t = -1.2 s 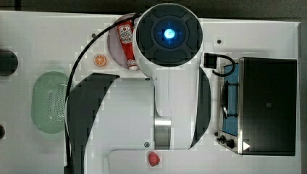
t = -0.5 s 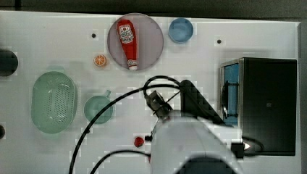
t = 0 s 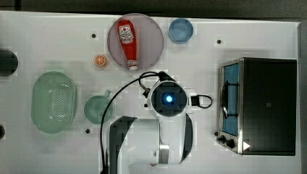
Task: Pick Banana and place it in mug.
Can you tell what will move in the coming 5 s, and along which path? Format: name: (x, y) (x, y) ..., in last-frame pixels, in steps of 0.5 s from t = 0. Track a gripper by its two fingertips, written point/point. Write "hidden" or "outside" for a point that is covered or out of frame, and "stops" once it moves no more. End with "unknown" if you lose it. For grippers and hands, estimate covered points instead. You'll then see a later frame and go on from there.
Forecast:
robot gripper: (154, 99)/(172, 99) (152, 99)/(168, 99) (152, 101)/(166, 101) (152, 101)/(162, 101) (153, 101)/(160, 101) (160, 101)/(168, 101) (152, 106)/(162, 106) (113, 110)/(124, 111) (78, 110)/(88, 111) (79, 110)/(90, 111) (89, 106)/(102, 108)

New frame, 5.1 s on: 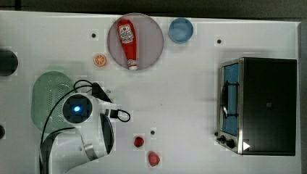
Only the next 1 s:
robot gripper: (91, 105)/(106, 107) (124, 99)/(143, 99) (154, 92)/(177, 92)

